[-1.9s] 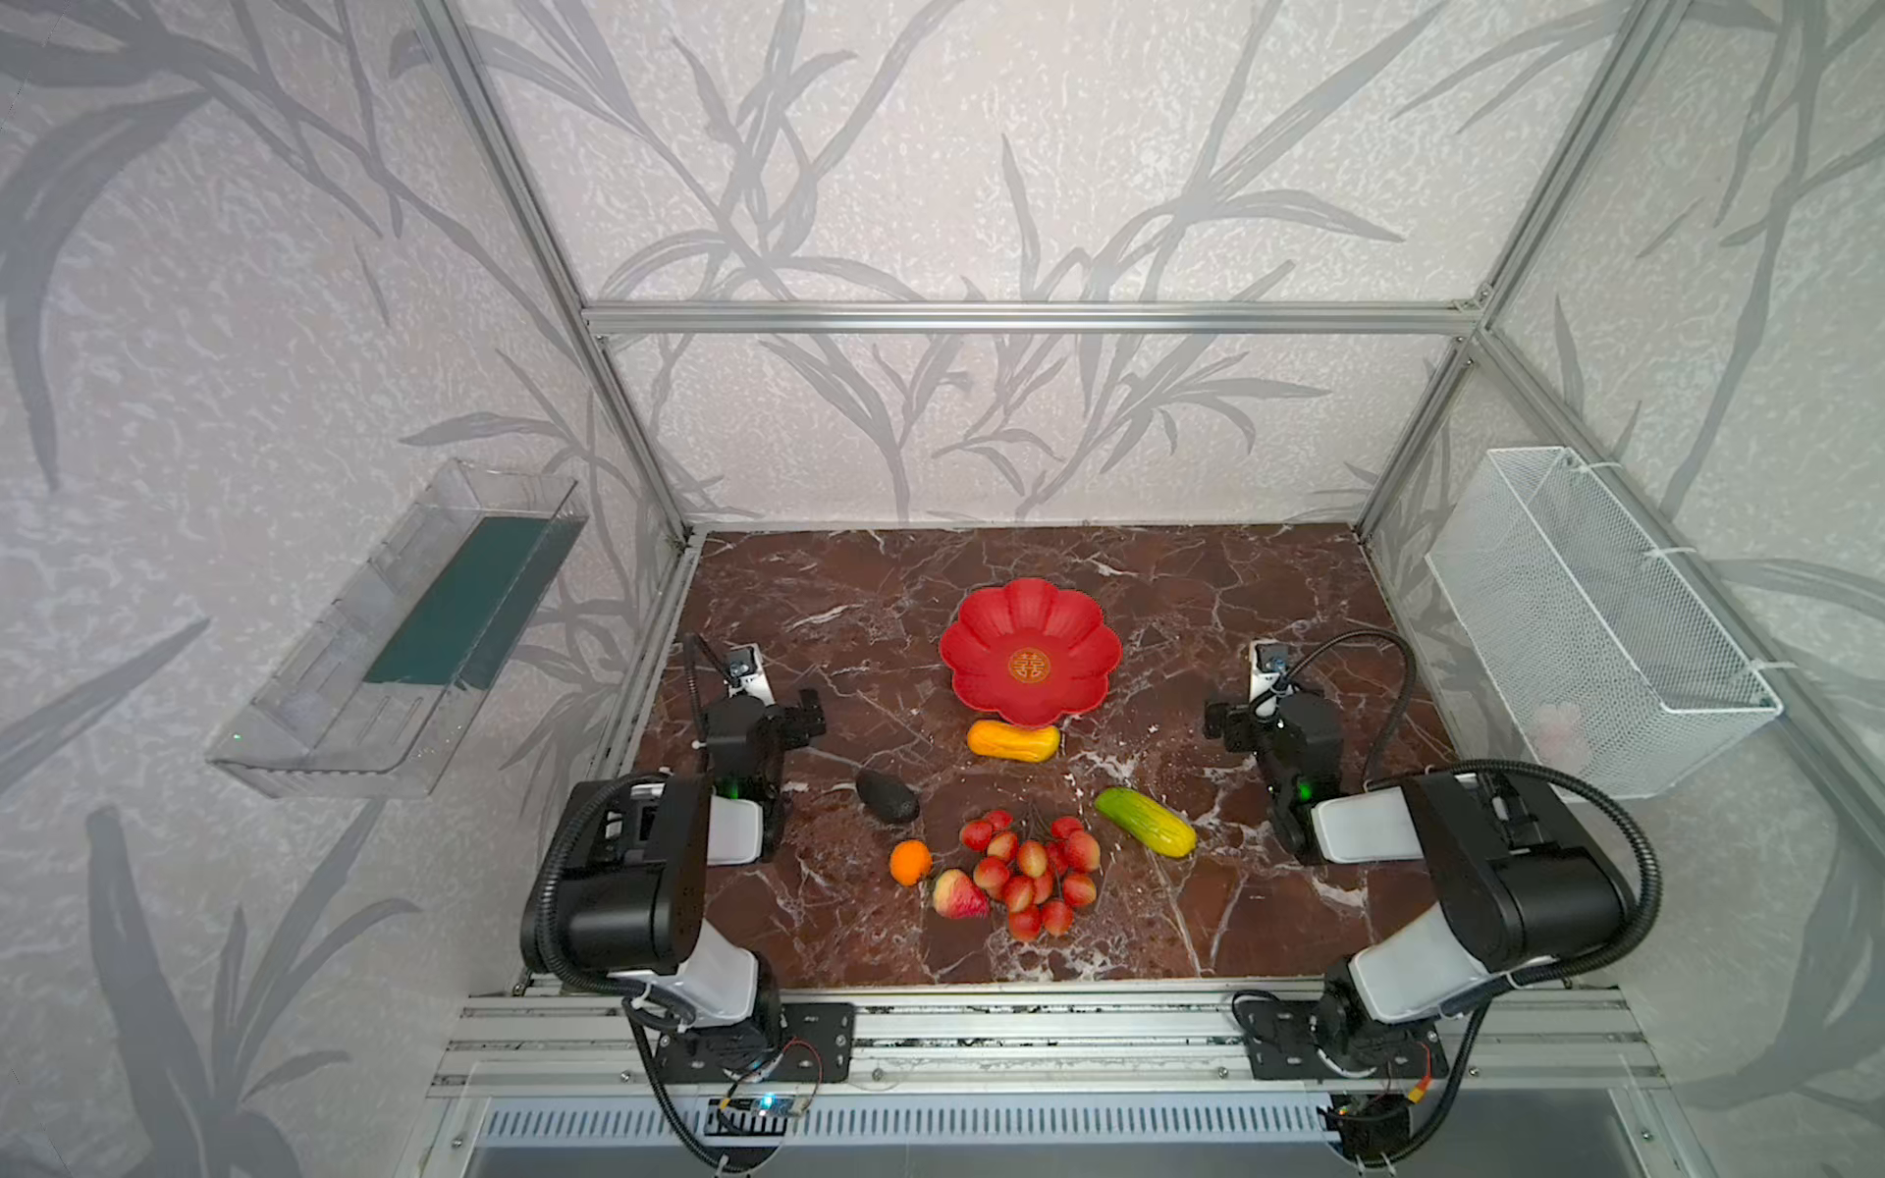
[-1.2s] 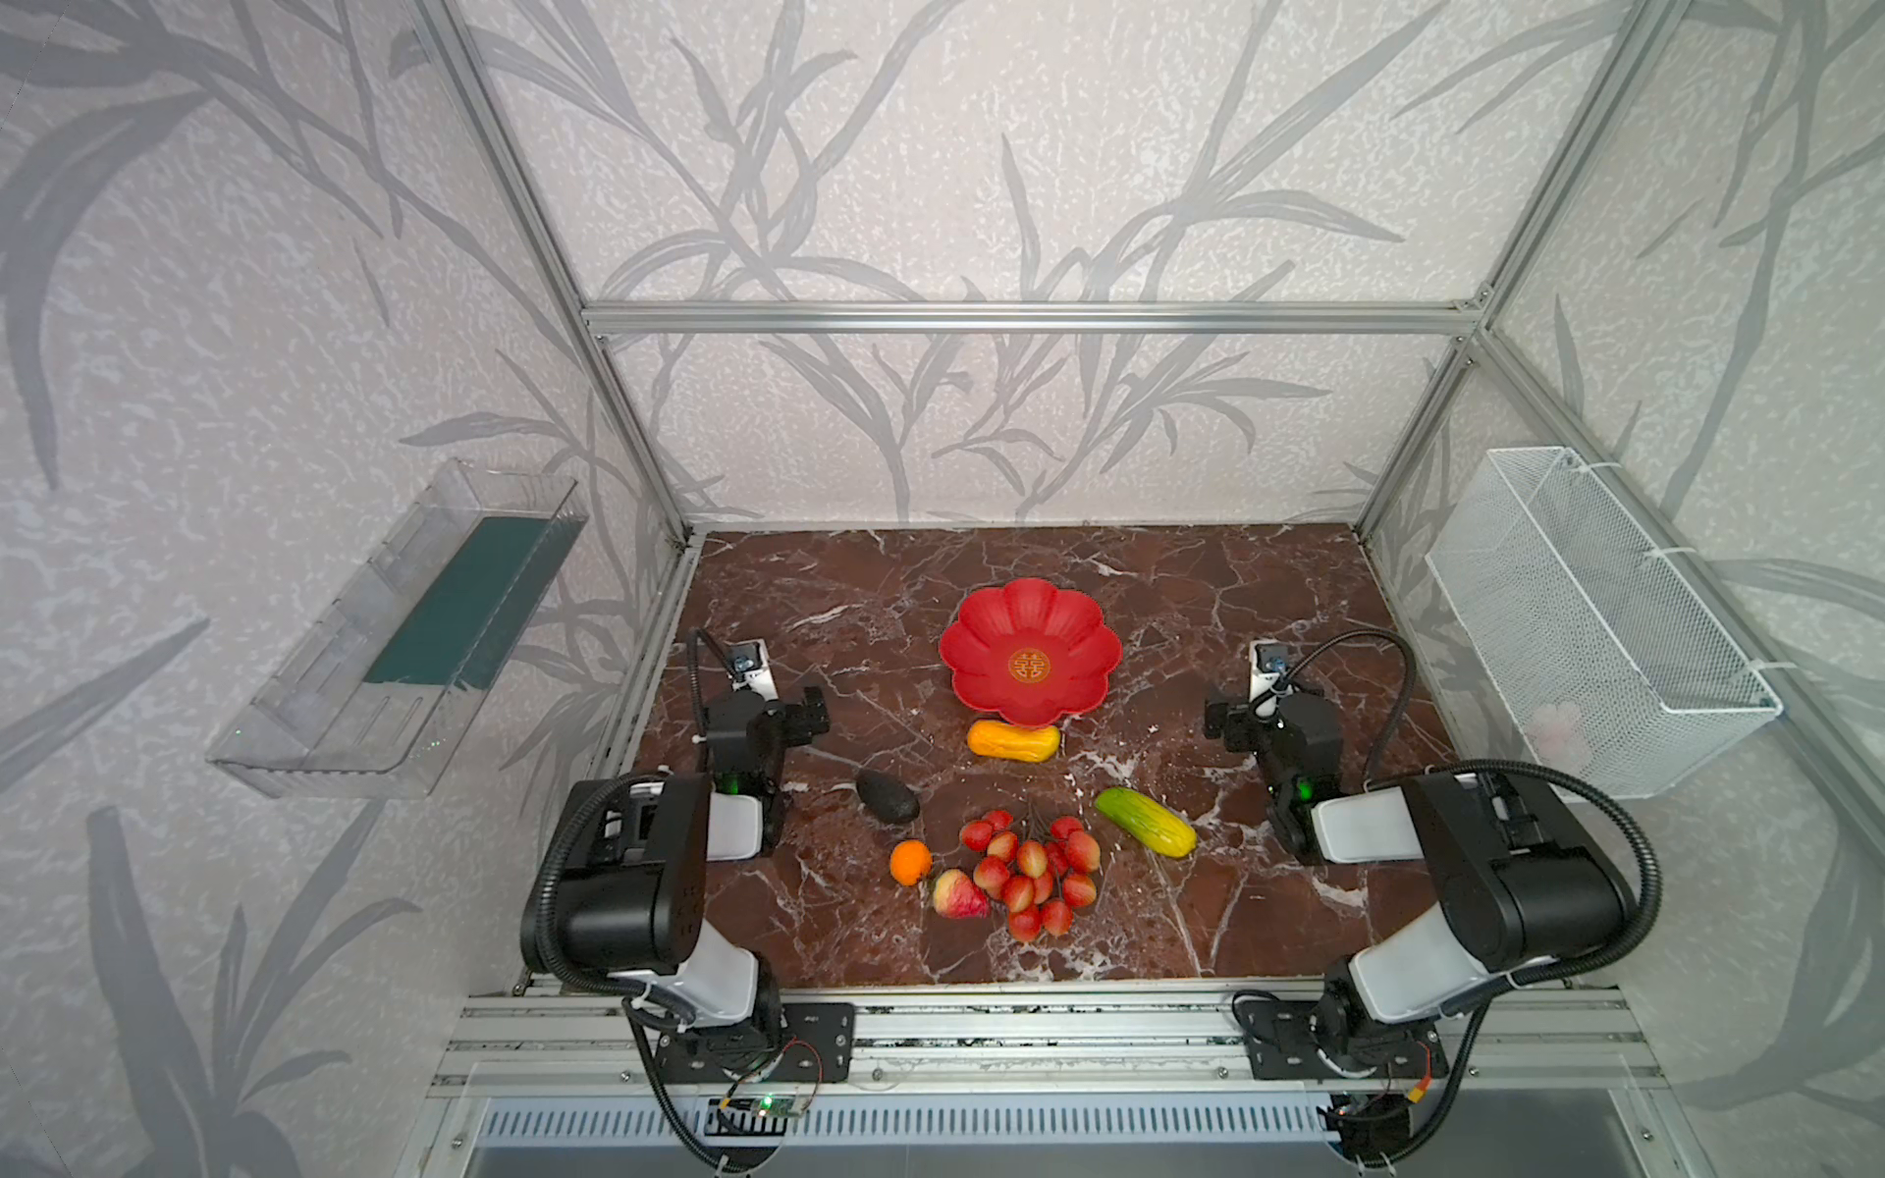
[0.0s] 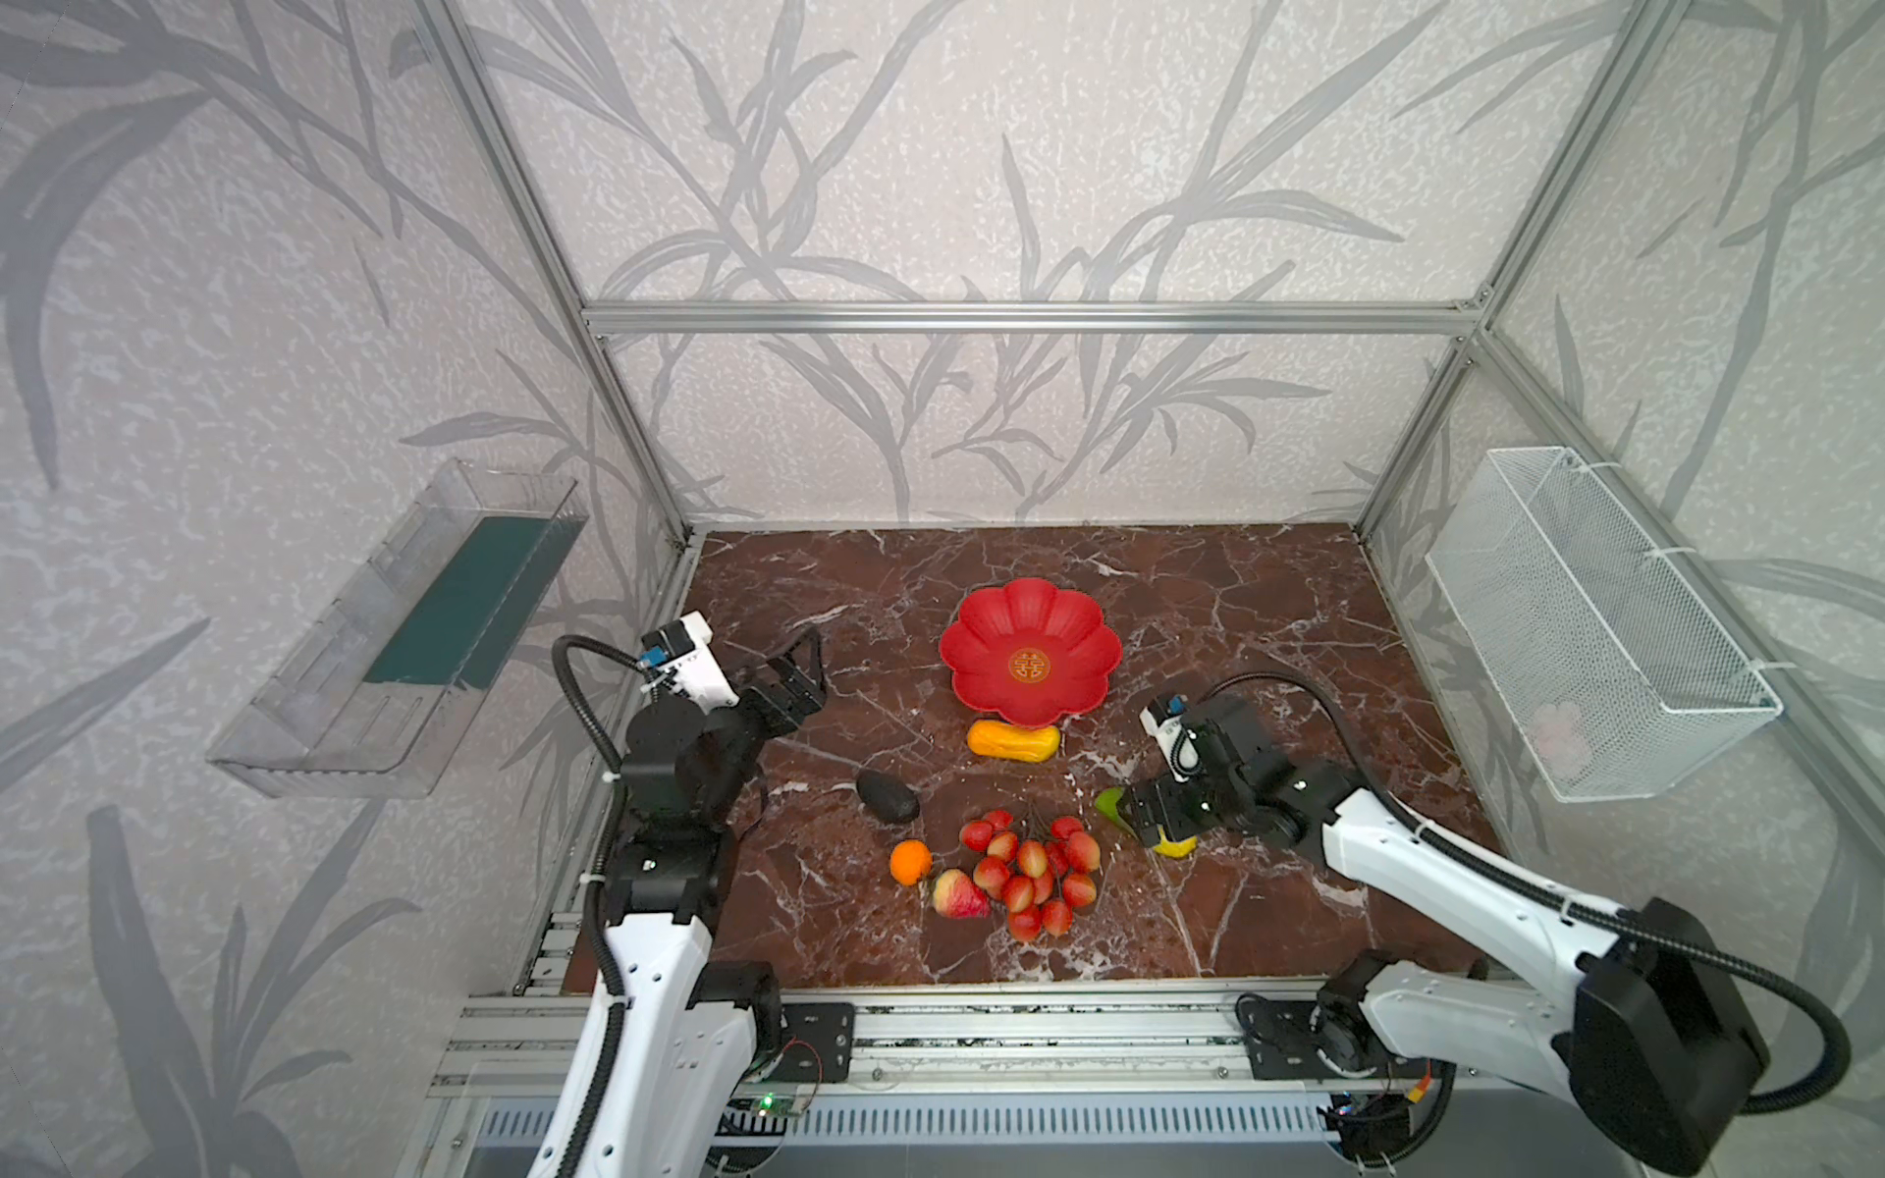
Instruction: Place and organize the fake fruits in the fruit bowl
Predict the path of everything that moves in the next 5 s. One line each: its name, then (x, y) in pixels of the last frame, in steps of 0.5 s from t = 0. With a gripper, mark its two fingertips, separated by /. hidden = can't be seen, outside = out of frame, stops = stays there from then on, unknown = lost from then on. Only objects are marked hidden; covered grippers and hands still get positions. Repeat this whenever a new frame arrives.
green-yellow elongated fruit: (1146, 822) (1146, 824) (1079, 687) (1046, 666) stops
dark avocado: (887, 795) (887, 795) (887, 795) (887, 795) (887, 795) (906, 764) (948, 685) (996, 659) stops
yellow-orange elongated fruit: (1013, 739) (1013, 739) (1013, 739) (1013, 739) (1013, 739) (1013, 739) (1013, 739) (1013, 739) (1011, 742) (987, 755) (973, 757)
left gripper: (781, 645)/(816, 624) (752, 692)/(785, 674) (758, 726)/(791, 713) (813, 761)/(846, 780) (873, 768)/(900, 807) (905, 743)/(926, 782) (955, 668)/(967, 708) (1002, 634)/(1004, 676) (947, 600)/(959, 651) (842, 702)/(867, 711) (799, 768)/(829, 756)
right gripper: (1131, 828)/(1158, 798) (1131, 833)/(1160, 808) (1065, 701)/(1094, 675) (1031, 673)/(1058, 654) (1051, 666)/(1083, 646) (1091, 726)/(1125, 707) (1107, 775)/(1140, 755) (1073, 780)/(1101, 755) (1038, 766)/(1060, 735) (996, 783)/(1020, 751) (964, 775)/(993, 748)

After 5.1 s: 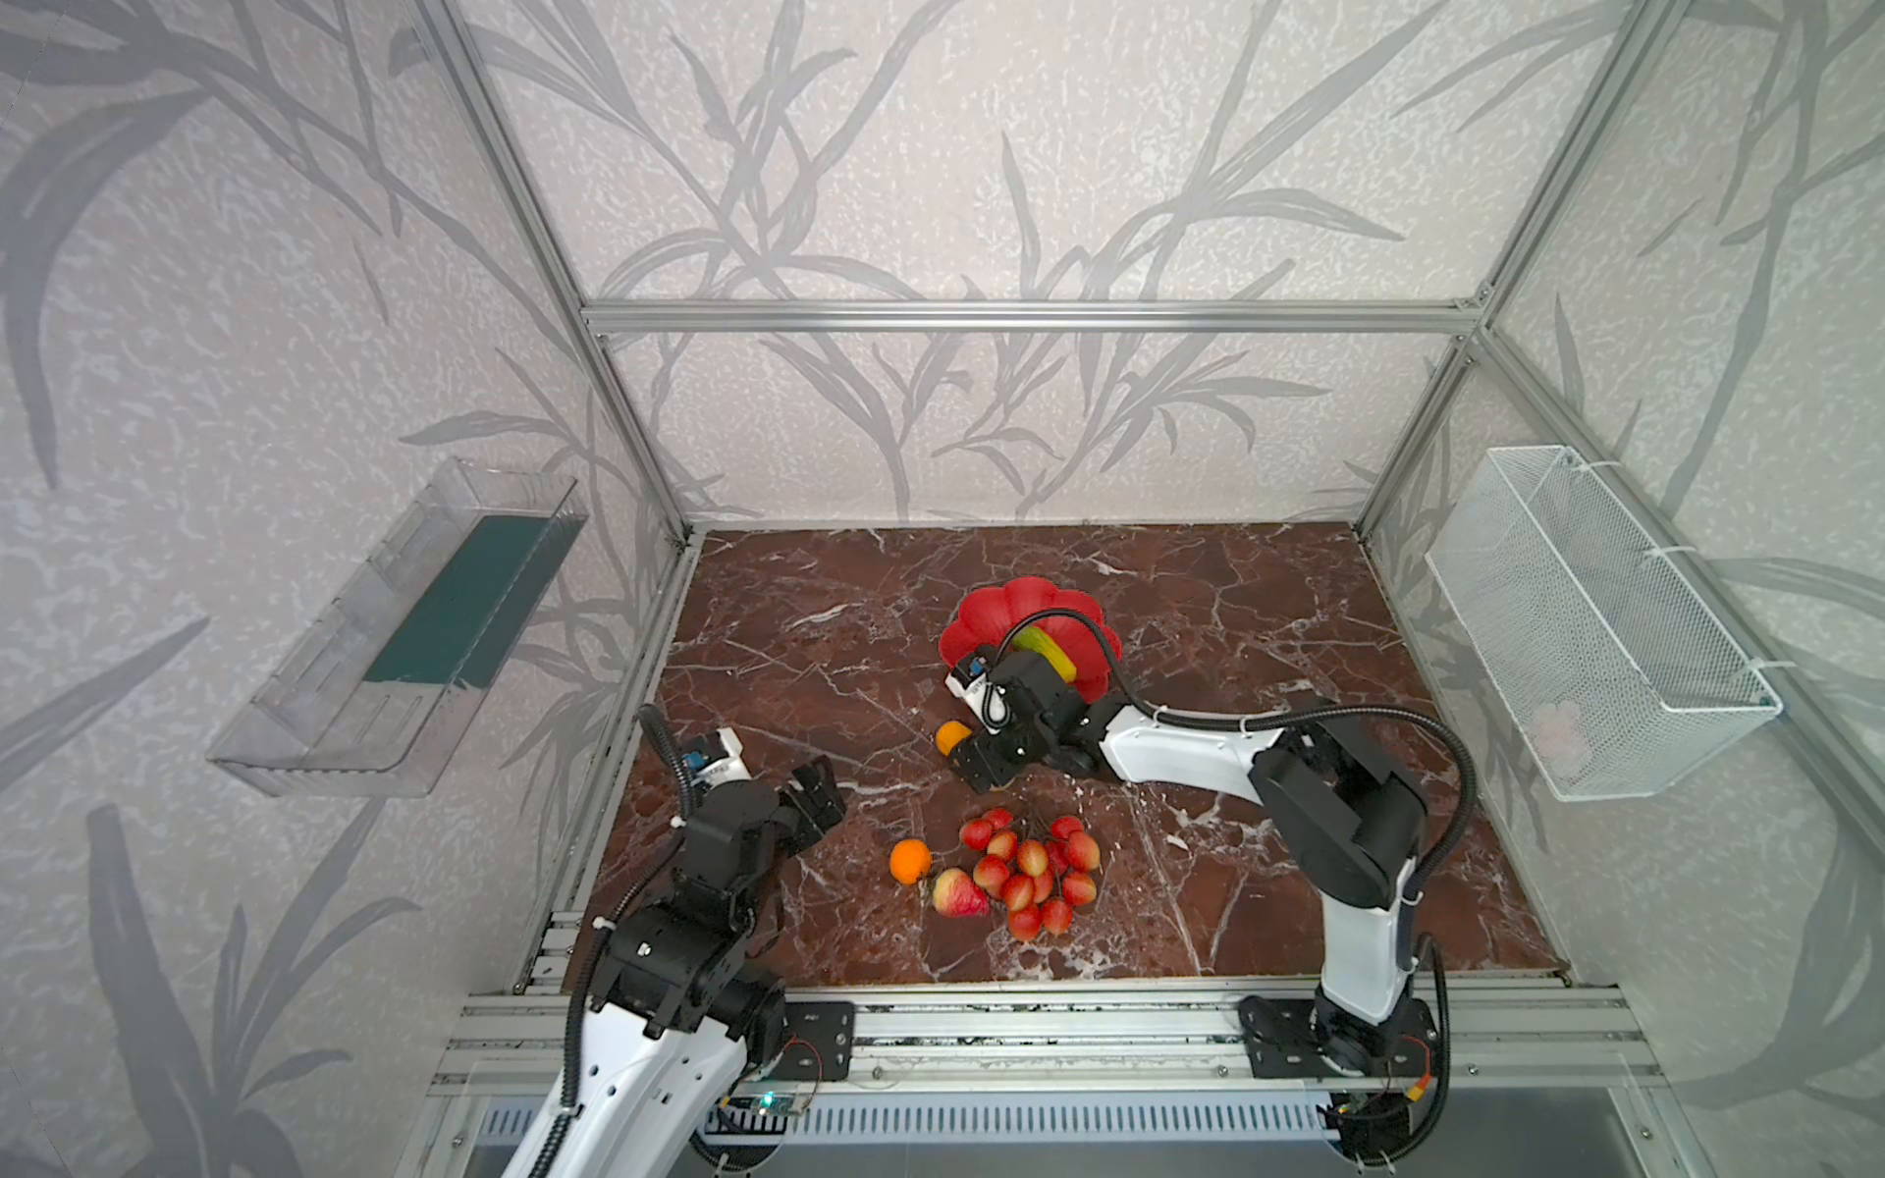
yellow-orange elongated fruit: (972, 757) (966, 760) (1063, 595) (1071, 634) (1058, 642) stops
small orange: (910, 860) (910, 860) (910, 860) (910, 860) (910, 860) (913, 852) (925, 799) (1006, 670) (1016, 685) stops
left gripper: (798, 772)/(828, 760) (789, 795)/(822, 783) (834, 804)/(866, 801) (861, 812)/(891, 831) (885, 816)/(909, 850) (910, 828)/(919, 867) (926, 775)/(931, 819) (1007, 638)/(1008, 680) (1007, 606)/(1009, 653) (913, 662)/(929, 674) (795, 755)/(825, 725)
right gripper: (960, 772)/(990, 745) (954, 772)/(984, 748) (1049, 607)/(1081, 586) (1057, 640)/(1087, 622) (1068, 609)/(1101, 591) (1113, 677)/(1146, 660) (1151, 719)/(1186, 708) (1165, 766)/(1200, 756) (1150, 787)/(1186, 774) (1069, 867)/(1100, 844) (967, 940)/(992, 904)

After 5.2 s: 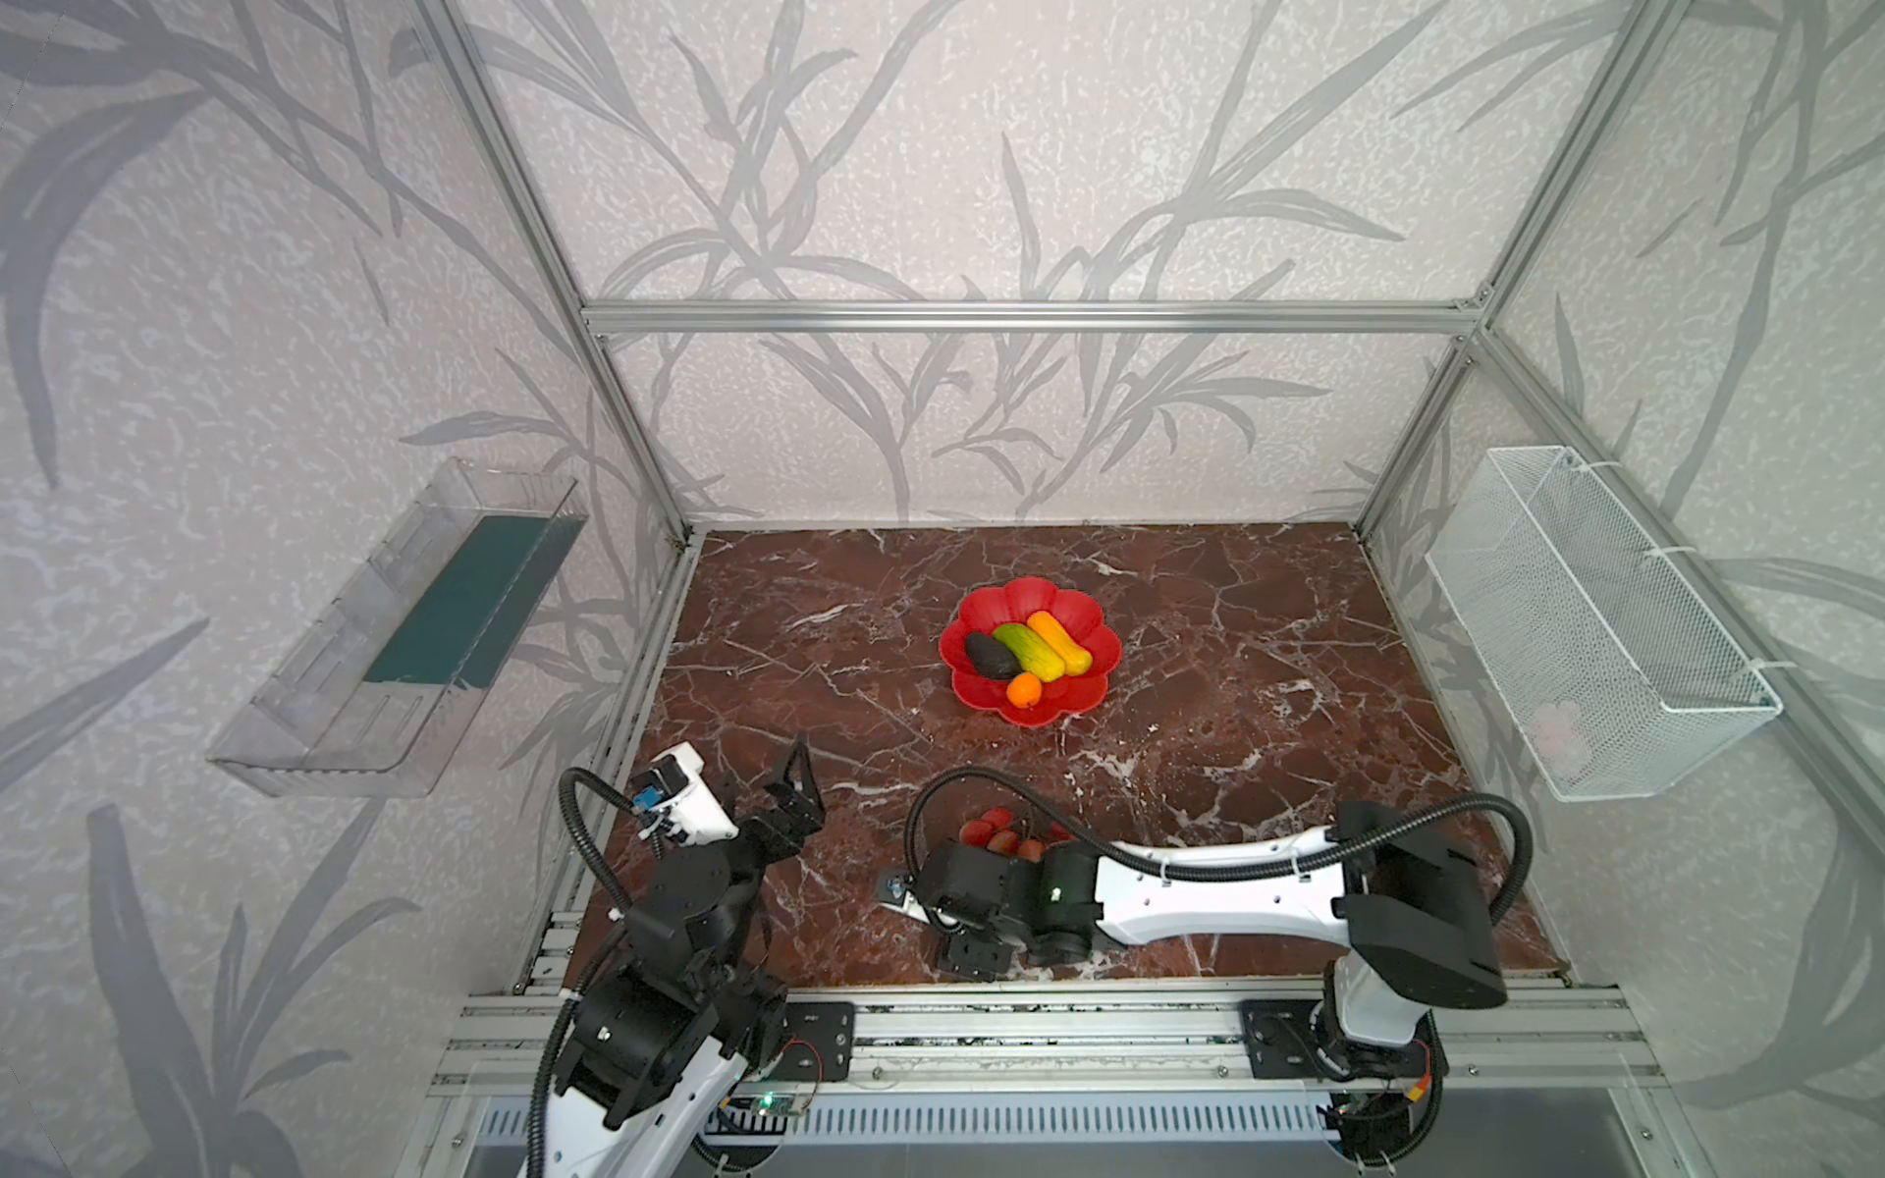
bunch of red lychees: (1031, 872) (1037, 872) (1037, 872) (1037, 872) (1037, 872) (1037, 872) (1037, 872) (1037, 872) (1035, 872) (1036, 845) (1025, 761)
right gripper: (942, 942)/(966, 904) (939, 915)/(969, 878) (983, 805)/(1014, 779) (1047, 686)/(1079, 674) (1065, 738)/(1099, 726) (1082, 823)/(1115, 810) (1053, 828)/(1083, 813) (1067, 839)/(1087, 824) (1070, 841)/(1083, 831) (1064, 813)/(1073, 807) (1058, 728)/(1067, 722)

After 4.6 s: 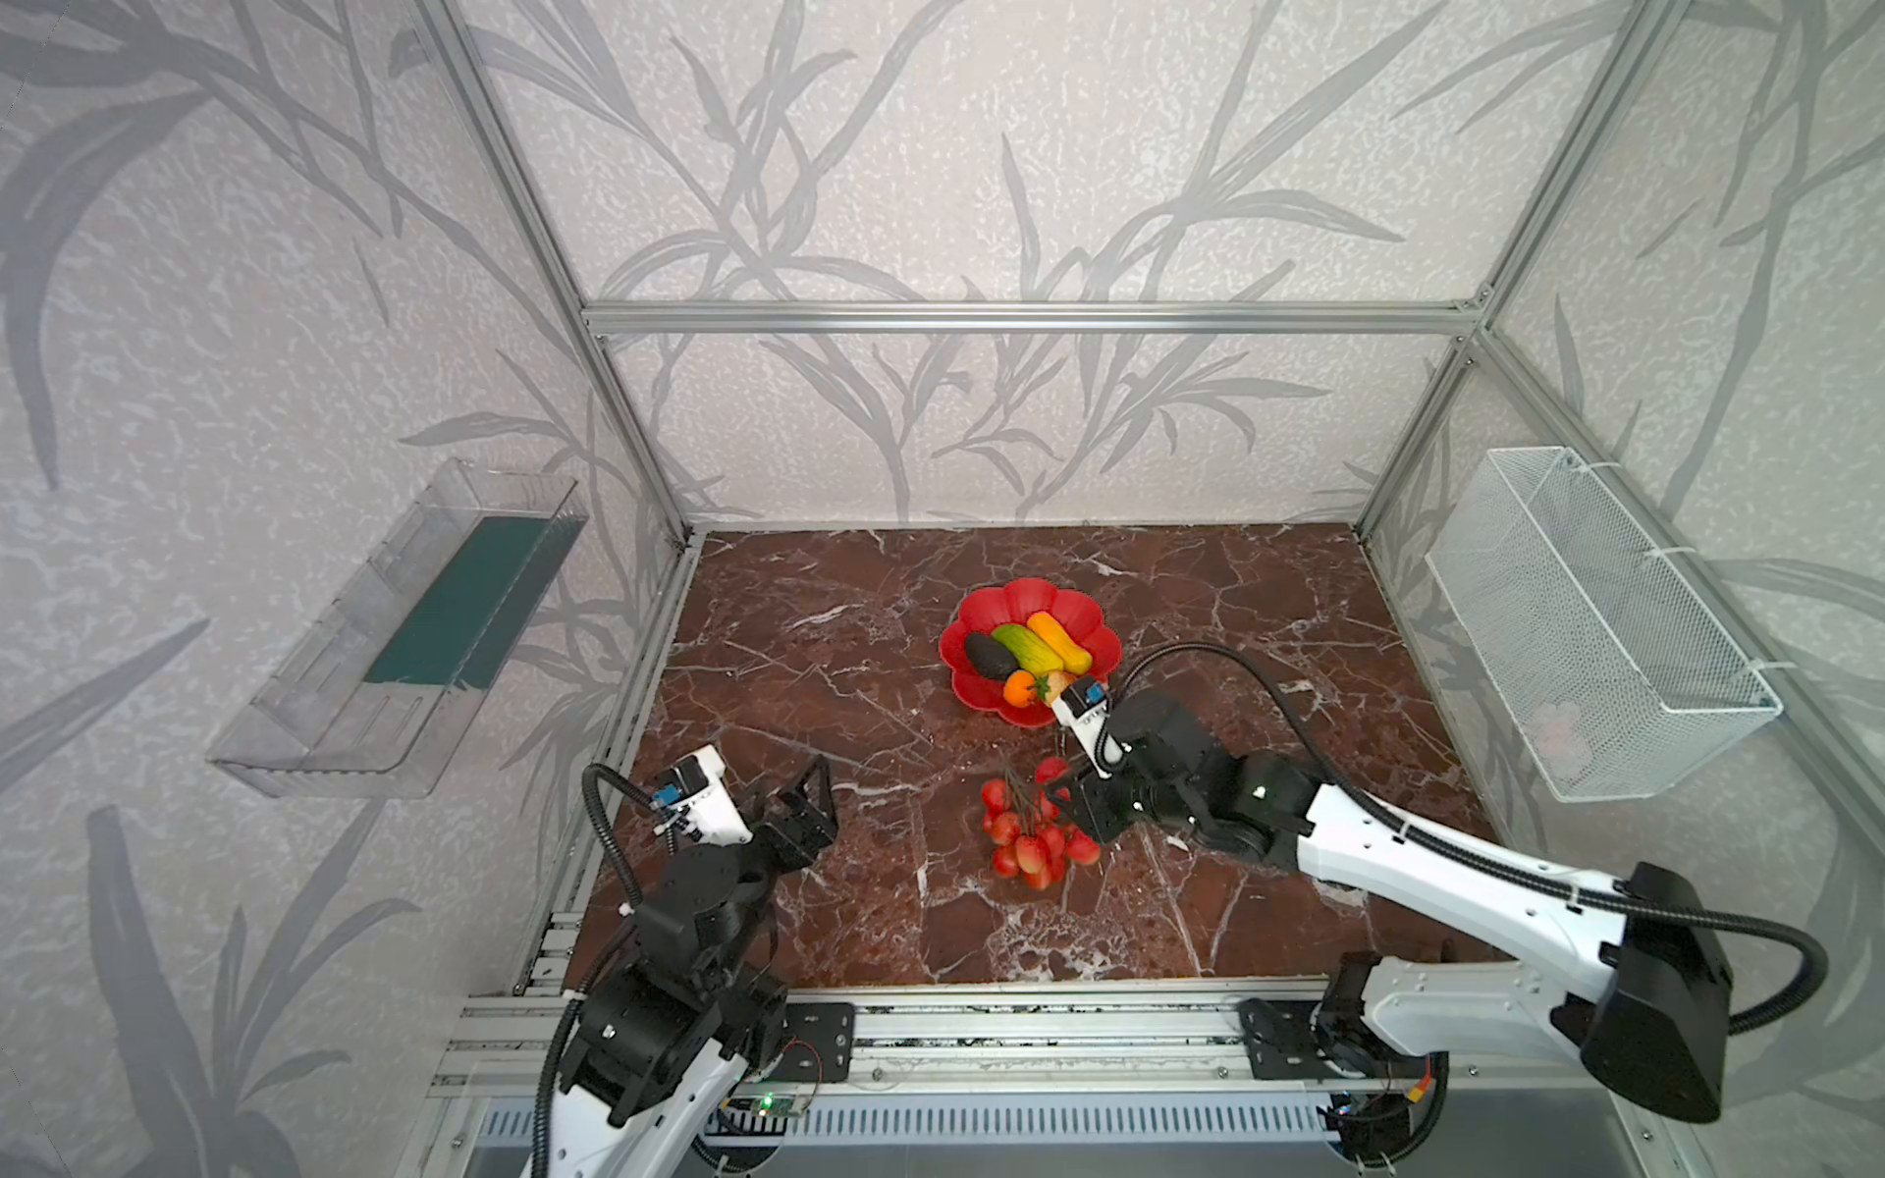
bunch of red lychees: (1037, 828) (1023, 737) (1040, 666) (1022, 680) stops
left gripper: (795, 786)/(825, 757) (796, 784)/(827, 756) (811, 755)/(869, 744) (831, 732)/(901, 728) (800, 718)/(847, 701) (778, 713)/(821, 701) (767, 704)/(808, 694) stops
right gripper: (1060, 795)/(1069, 789) (1057, 705)/(1066, 699) (1060, 636)/(1069, 631) (1037, 633)/(1048, 627) (1050, 637)/(1082, 620) (1157, 698)/(1189, 686) (1208, 726)/(1240, 717) (1202, 719)/(1234, 710) (1199, 716)/(1231, 707) (1196, 715)/(1229, 706) (1200, 700)/(1234, 697)

